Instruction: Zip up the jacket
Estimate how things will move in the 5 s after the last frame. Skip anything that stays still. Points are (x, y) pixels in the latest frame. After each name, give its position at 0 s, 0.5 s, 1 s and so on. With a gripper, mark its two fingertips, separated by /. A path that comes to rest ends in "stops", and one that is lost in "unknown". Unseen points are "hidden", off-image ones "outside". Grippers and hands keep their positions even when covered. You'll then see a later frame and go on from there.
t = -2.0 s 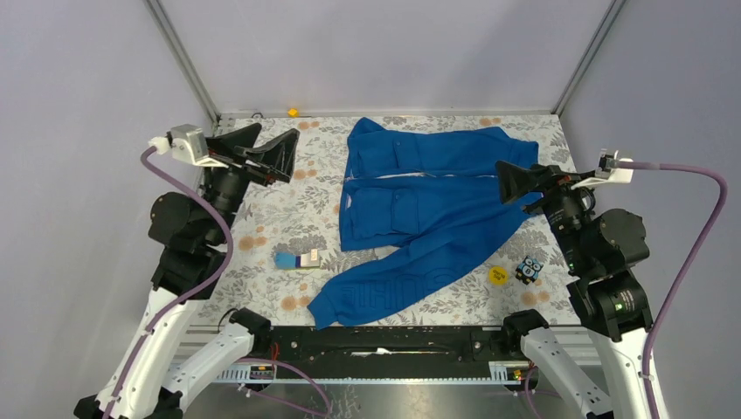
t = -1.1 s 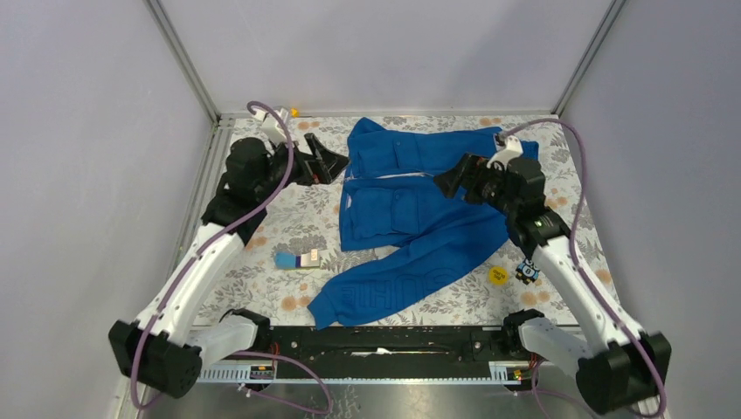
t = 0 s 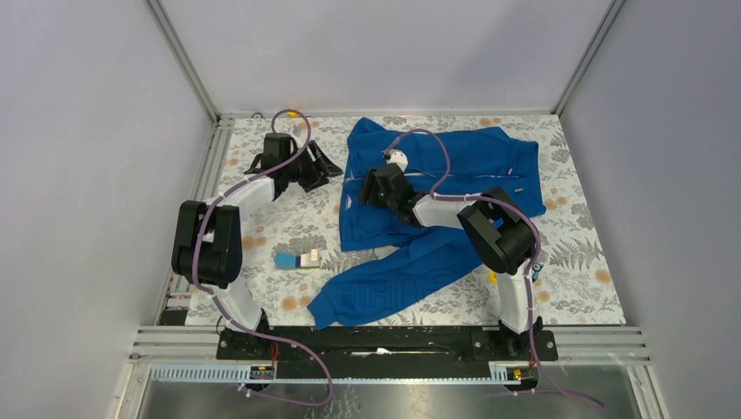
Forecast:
robot's left gripper: (329, 181)/(341, 172) (341, 189)/(348, 182) (345, 195)/(353, 186) (350, 187)/(350, 187) (348, 197)/(348, 197) (347, 201)/(347, 201) (348, 207)/(348, 207) stops
robot's right gripper: (360, 194)/(375, 196) (363, 213)/(365, 213) (360, 216)/(361, 216) (360, 225)/(366, 226) (346, 221)/(367, 218) (359, 225)/(359, 225) (360, 237)/(360, 237) (360, 190)/(380, 191) (376, 165)/(387, 176) (370, 173)/(377, 182) (371, 177)/(371, 177)

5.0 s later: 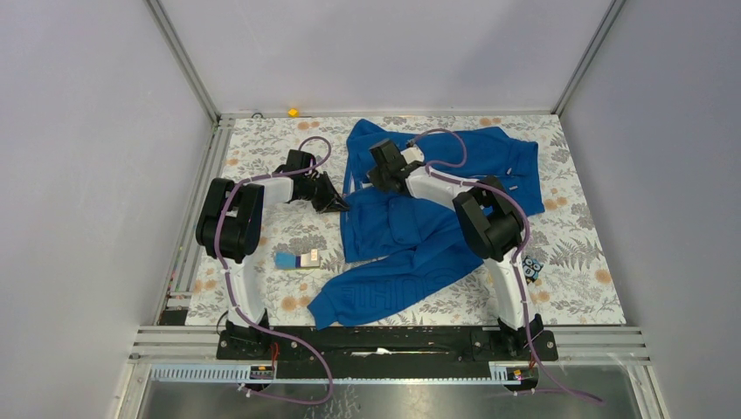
robot's left gripper: (349, 208)/(349, 208) (349, 208)/(349, 208) (349, 208)/(349, 208) (343, 205)/(353, 198) (352, 184)/(353, 164) (355, 171)/(355, 156) (352, 160)/(352, 160) stops
robot's right gripper: (372, 178)/(372, 178) (370, 171)/(385, 187) (374, 174)/(382, 182) (375, 173)/(375, 173) (367, 160)/(367, 160) (364, 152)/(364, 152) (366, 166)/(370, 166) (367, 183)/(380, 181) (358, 178)/(374, 169) (357, 182)/(373, 172) (357, 176)/(375, 166)

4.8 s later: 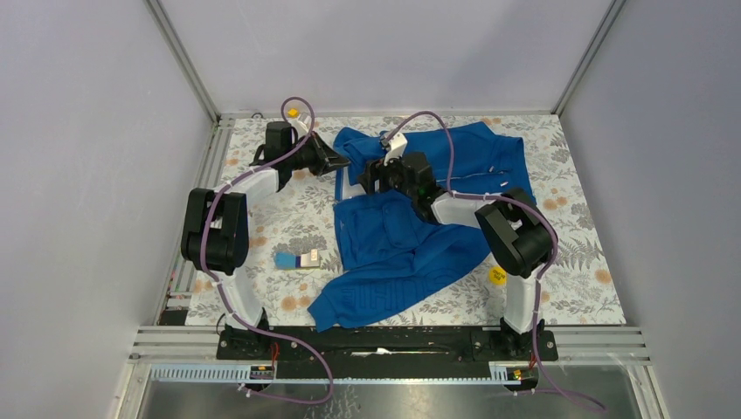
robot's left gripper: (349, 161)/(349, 161) (350, 160)/(350, 160) (347, 162)/(352, 155) (334, 184)/(346, 172) (341, 195)/(351, 187) (348, 181)/(349, 181) (337, 193)/(346, 183) (340, 199)/(346, 193) (346, 186)/(347, 186) (348, 176)/(348, 175) (350, 172)/(350, 172)
robot's right gripper: (357, 177)/(375, 167) (356, 175)/(367, 170) (359, 173)/(359, 173) (367, 178)/(368, 178) (368, 183)/(370, 182) (360, 189)/(370, 184) (357, 190)/(367, 183) (356, 189)/(367, 183) (356, 190)/(367, 183) (354, 187)/(367, 179) (353, 184)/(362, 178)

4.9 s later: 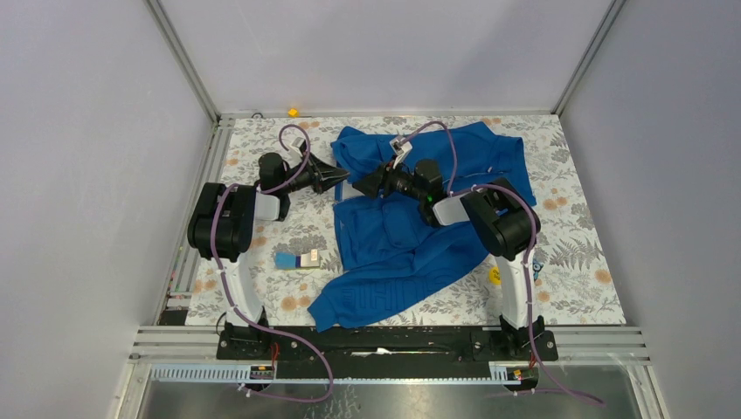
robot's left gripper: (350, 172)/(350, 172) (351, 173)/(351, 173) (349, 181)/(351, 177) (328, 204)/(337, 193) (333, 212)/(337, 206) (334, 205)/(335, 202) (336, 199)/(338, 196) (341, 199)/(341, 199) (342, 196)/(342, 196) (340, 197)/(340, 197) (357, 206)/(357, 206)
robot's right gripper: (353, 184)/(362, 178) (352, 181)/(357, 177) (355, 183)/(355, 183) (349, 168)/(349, 168) (352, 176)/(352, 176) (352, 176)/(352, 176) (352, 177)/(352, 177) (352, 177)/(352, 177) (353, 183)/(353, 183) (362, 178)/(362, 178) (362, 175)/(362, 175)

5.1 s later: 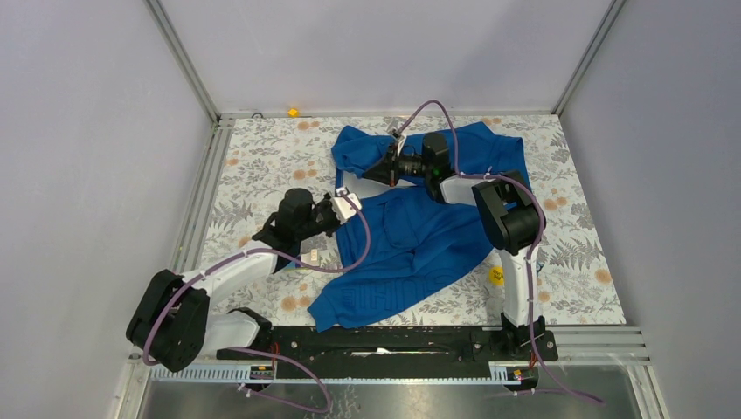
robot's right gripper: (363, 175)/(363, 175) (365, 187)/(365, 187) (364, 192)/(364, 192) (364, 198)/(364, 198) (362, 202)/(362, 202) stops

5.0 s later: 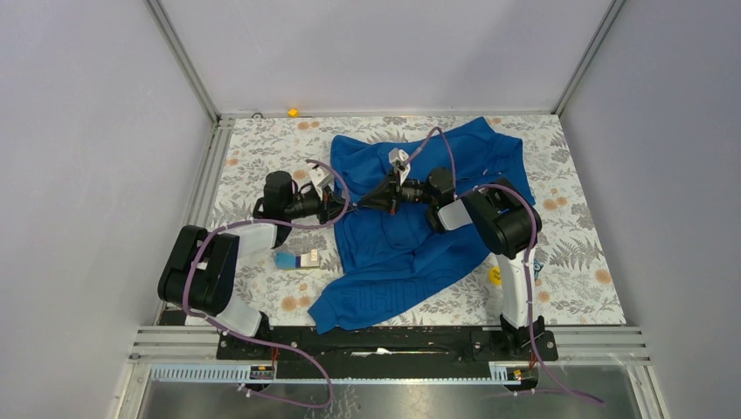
robot's left gripper: (353, 205)/(353, 206) (356, 208)/(356, 208) (352, 204)/(357, 211) (331, 202)/(342, 206) (341, 194)/(347, 193) (348, 192)/(349, 192) (344, 195)/(345, 195) stops
robot's right gripper: (357, 203)/(357, 203) (352, 204)/(352, 204) (350, 201)/(350, 201) (349, 202)/(349, 202) (349, 202)/(349, 202) (349, 199)/(349, 197) (360, 172)/(381, 161) (353, 228)/(367, 220) (346, 225)/(353, 220) (343, 215)/(349, 212) (342, 212)/(342, 212)

